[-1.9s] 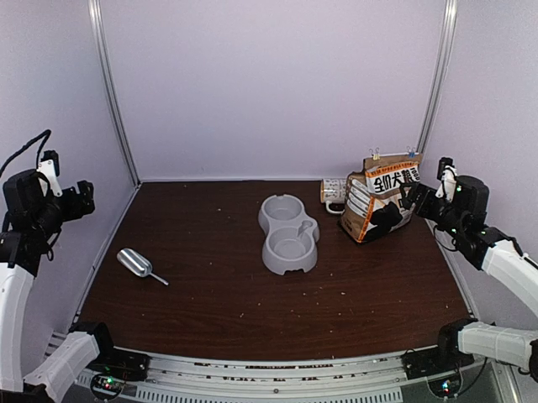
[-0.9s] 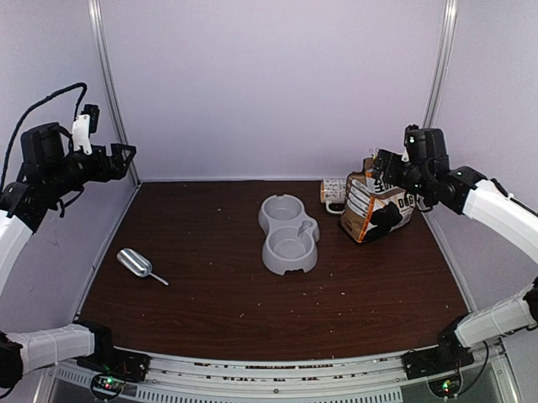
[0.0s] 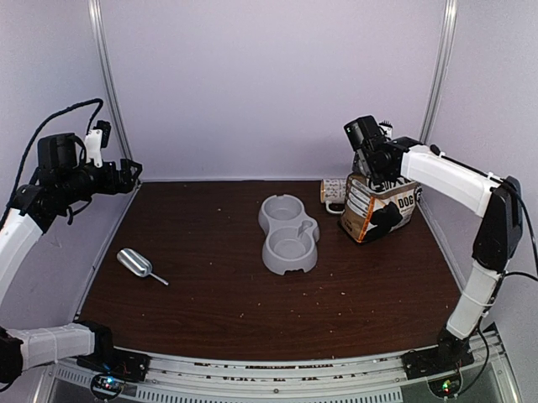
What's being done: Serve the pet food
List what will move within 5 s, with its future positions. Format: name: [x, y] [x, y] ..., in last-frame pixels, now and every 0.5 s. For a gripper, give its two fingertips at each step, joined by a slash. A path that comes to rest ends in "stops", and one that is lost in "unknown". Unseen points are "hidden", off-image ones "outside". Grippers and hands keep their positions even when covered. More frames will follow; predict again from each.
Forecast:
dog food bag: [380, 199] [381, 201] [389, 211] [393, 227] [385, 247] [370, 263] [346, 273] [315, 279] [284, 285] [280, 292] [284, 294]
grey double pet bowl: [288, 234] [288, 234] [288, 234] [288, 234] [288, 234] [288, 234] [283, 233] [273, 231] [264, 229] stops
blue binder clip: hidden hidden hidden hidden [397, 180] [377, 193] [347, 200] [312, 204] [276, 209] [262, 219] [257, 226]
yellow binder clip: hidden hidden hidden hidden [403, 216] [383, 235] [352, 247] [310, 254] [269, 261] [285, 272] [304, 273]
robot's left gripper: [113, 167]/[142, 168] [114, 169]/[143, 170] [115, 170]/[144, 171] [116, 171]/[145, 173] [119, 172]/[148, 174] [122, 171]/[150, 175] [125, 169]/[152, 174] [124, 169]/[152, 174] [129, 168]/[155, 175] [154, 169]/[175, 184] [208, 200]/[219, 221]
robot's right gripper: [368, 161]/[393, 167] [374, 165]/[381, 167] [400, 181]/[401, 181] [411, 204]/[412, 204] [400, 230]/[400, 230] [384, 252]/[384, 252] [358, 257]/[359, 257] [304, 260]/[304, 260] [273, 277]/[273, 276] [294, 292]/[294, 291] [328, 286]/[330, 275]

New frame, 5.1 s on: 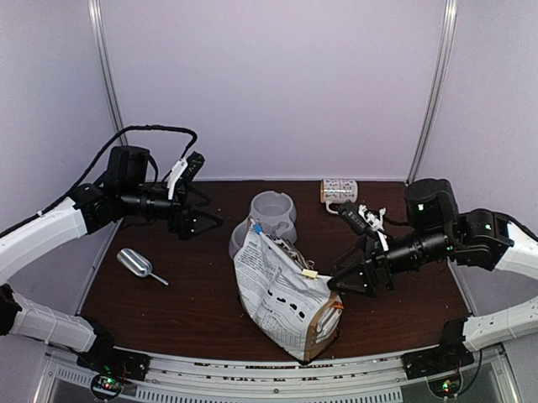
blue binder clip: [257, 228] [257, 228] hidden hidden hidden hidden hidden hidden hidden hidden [357, 254]
robot's left gripper: [212, 202]/[222, 223] [171, 179]/[192, 188] [143, 177]/[168, 181] stops
robot's right gripper: [329, 285]/[334, 266] [292, 216]/[319, 199] [234, 228]/[264, 205] [242, 235]/[264, 213] [248, 228]/[262, 215] [252, 222]/[258, 217] [252, 208]/[257, 204] [324, 184]/[329, 182] [371, 226]/[375, 226] [360, 231]/[370, 231] [353, 229]/[376, 229]

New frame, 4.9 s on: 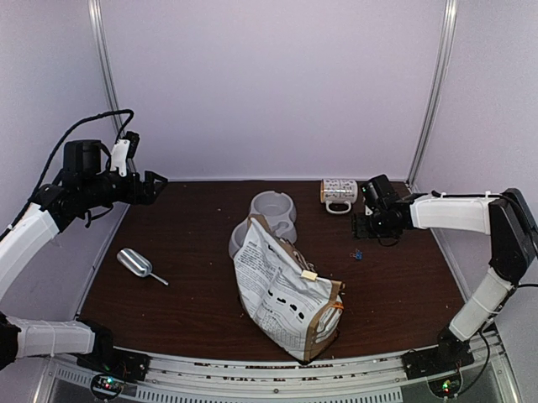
yellow binder clip: [309, 274] [309, 274] [309, 274] hidden hidden hidden hidden [335, 224] hidden hidden [380, 263]
robot's right gripper: [354, 229]/[375, 229] [355, 207]/[379, 205] [311, 240]/[331, 213] [294, 284]/[310, 247] [295, 284]/[308, 254] [298, 278]/[305, 260] [300, 269]/[305, 259] [341, 207]/[347, 202] [380, 242]/[385, 242] [384, 249]/[389, 250] [380, 246]/[395, 250]

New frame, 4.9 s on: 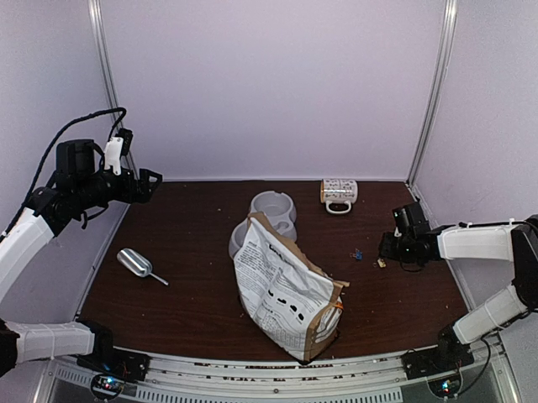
dog food bag: [286, 294] [286, 294] [286, 294] [286, 294] [285, 293] [283, 286] [280, 277] [277, 269] [275, 264] stops
robot's left gripper: [134, 174]/[161, 178] [141, 175]/[167, 181] stops
robot's right gripper: [380, 246]/[395, 250] [373, 231]/[396, 237] [324, 206]/[349, 200] [266, 245]/[300, 218] [278, 253]/[285, 247] [275, 235]/[276, 235] [255, 206]/[276, 200] [300, 173]/[332, 173] [294, 240]/[315, 246] [282, 231]/[298, 240] [237, 244]/[259, 239]

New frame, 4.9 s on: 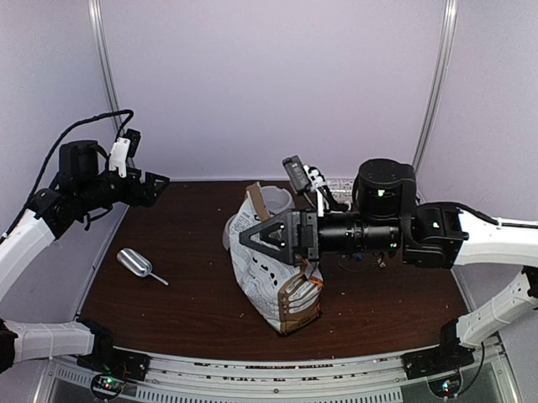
robot's left gripper: [142, 174]/[169, 181] [152, 175]/[177, 186] [151, 175]/[177, 185] [151, 175]/[176, 185] [175, 181]/[198, 196] [221, 197]/[239, 209] [238, 208]/[251, 217] [240, 208]/[251, 216] [241, 204]/[251, 211] [239, 198]/[251, 202] [237, 198]/[251, 199]
robot's right gripper: [241, 238]/[260, 237] [266, 204]/[296, 200] [253, 209]/[285, 208] [253, 213]/[256, 212] [255, 215]/[258, 214] [270, 196]/[292, 188] [289, 224]/[303, 220] [286, 215]/[298, 213] [294, 218]/[303, 217] [280, 226]/[289, 225] [258, 231]/[267, 229]

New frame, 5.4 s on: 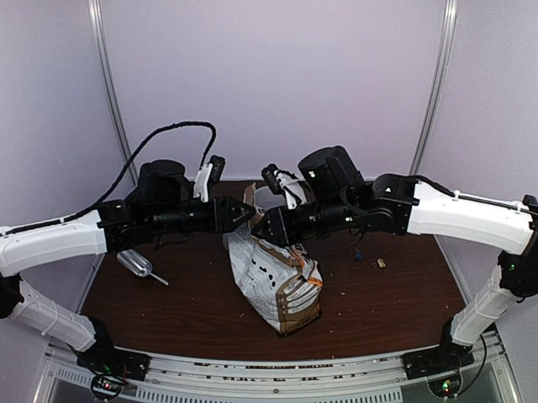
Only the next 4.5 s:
robot's left gripper: [241, 212]/[254, 212] [240, 214]/[250, 213] [237, 220]/[244, 220] [235, 227]/[243, 227] [235, 225]/[243, 225] [234, 226]/[242, 226] [235, 222]/[243, 222] [244, 223]/[252, 224] [247, 220]/[254, 222] [254, 217]/[261, 221]
robot's right gripper: [252, 235]/[261, 233] [253, 233]/[263, 231] [256, 227]/[267, 225] [262, 208]/[273, 207] [260, 195]/[272, 196] [261, 197]/[267, 198] [252, 201]/[259, 201] [245, 198]/[250, 198] [242, 203]/[245, 202] [246, 203]/[255, 201]

